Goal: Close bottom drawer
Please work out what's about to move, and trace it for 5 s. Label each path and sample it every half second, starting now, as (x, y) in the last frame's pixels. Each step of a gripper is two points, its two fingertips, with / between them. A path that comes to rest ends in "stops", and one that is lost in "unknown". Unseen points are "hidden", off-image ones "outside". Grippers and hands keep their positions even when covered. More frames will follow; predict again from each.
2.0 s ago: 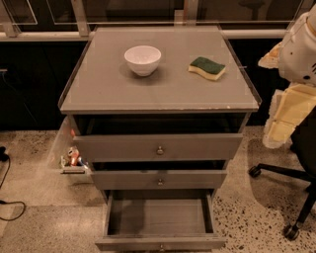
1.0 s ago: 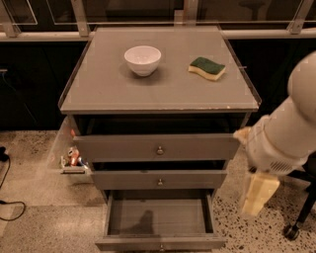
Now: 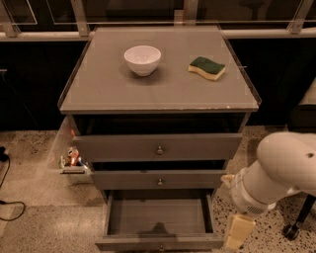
robot gripper with yellow fingers: (222, 178)/(230, 248) (211, 205)/(216, 244) (201, 232)/(201, 239) (200, 237)/(200, 241) (201, 237)/(201, 242) (204, 233)/(204, 237) (204, 232)/(204, 236) (203, 233)/(204, 237) (201, 236)/(202, 239) (199, 239)/(200, 242) (197, 244)/(197, 248)

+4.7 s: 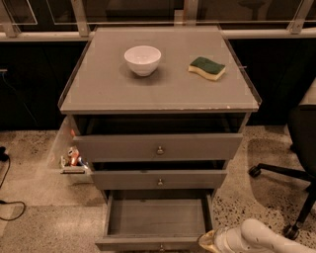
gray bottom drawer: (160, 221) (160, 221) (160, 221) (160, 221) (160, 221) (160, 218) (160, 212) (160, 210) (159, 206) stops
robot gripper with yellow fingers: (198, 240)/(199, 243) (195, 245)/(195, 249) (190, 249)/(191, 251) (190, 249)/(191, 251) (190, 249)/(191, 251) (190, 240)/(190, 251) (187, 228)/(186, 251) (184, 225)/(184, 232) (184, 219)/(184, 222) stops

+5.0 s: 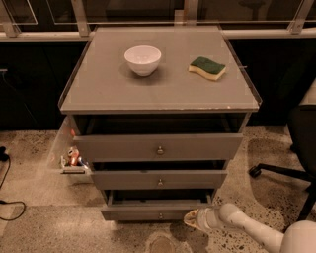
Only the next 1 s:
robot gripper with yellow fingers: (184, 218)/(185, 221) (185, 208)/(184, 230) (185, 198)/(184, 239)

